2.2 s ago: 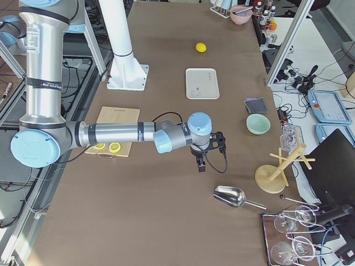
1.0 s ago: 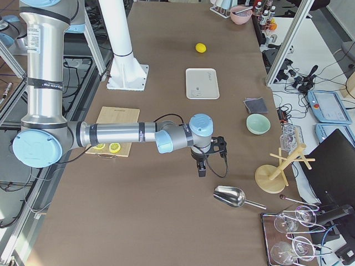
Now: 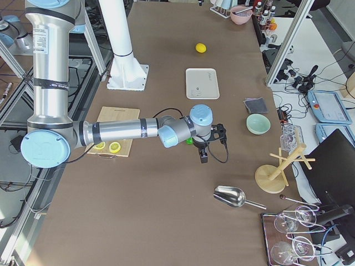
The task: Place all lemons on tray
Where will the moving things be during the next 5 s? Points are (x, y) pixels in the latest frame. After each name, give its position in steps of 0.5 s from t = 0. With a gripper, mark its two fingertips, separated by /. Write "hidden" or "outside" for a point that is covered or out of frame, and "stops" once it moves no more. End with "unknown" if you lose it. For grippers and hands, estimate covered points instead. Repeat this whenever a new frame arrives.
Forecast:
yellow lemon: (201, 48) (201, 48) (201, 48) (201, 48) (201, 48) (200, 50) (200, 56) (200, 64) (200, 68) (200, 72) (201, 76)
left gripper: (204, 163)/(203, 157) (202, 152)/(200, 146) (201, 147)/(197, 141) (199, 142)/(195, 137) (198, 138)/(193, 133) (200, 127)/(196, 123) (203, 120)/(199, 117) (206, 115)/(201, 113) (202, 123)/(197, 120) (199, 131)/(192, 128) (195, 140)/(188, 135)
right gripper: (200, 6)/(204, 2) (200, 23)/(205, 19) (199, 32)/(205, 28) (199, 40)/(205, 36) (199, 48)/(204, 44) (200, 51)/(204, 47) (200, 57)/(203, 53) (200, 65)/(203, 61) (200, 68)/(202, 64) (199, 71)/(202, 67) (199, 74)/(201, 70)

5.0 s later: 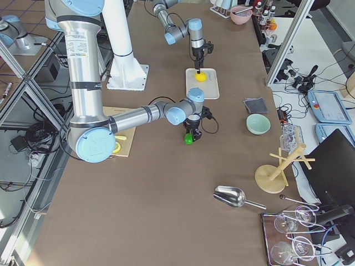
green lime: (189, 139) (192, 126) (197, 106) (202, 86) hidden hidden (203, 87) stops
left gripper: (195, 140)/(187, 136) (198, 128)/(191, 124) (202, 108)/(196, 104) (206, 88)/(201, 84) (214, 100)/(212, 95) (218, 123)/(219, 118) (214, 163)/(214, 157) (201, 189)/(201, 182) (197, 194)/(197, 187) stops
right gripper: (199, 74)/(201, 70) (205, 68)/(207, 63) (205, 56)/(209, 52) (206, 44)/(210, 40) (206, 34)/(211, 30) (204, 22)/(208, 17) (197, 8)/(200, 4) outside outside outside outside

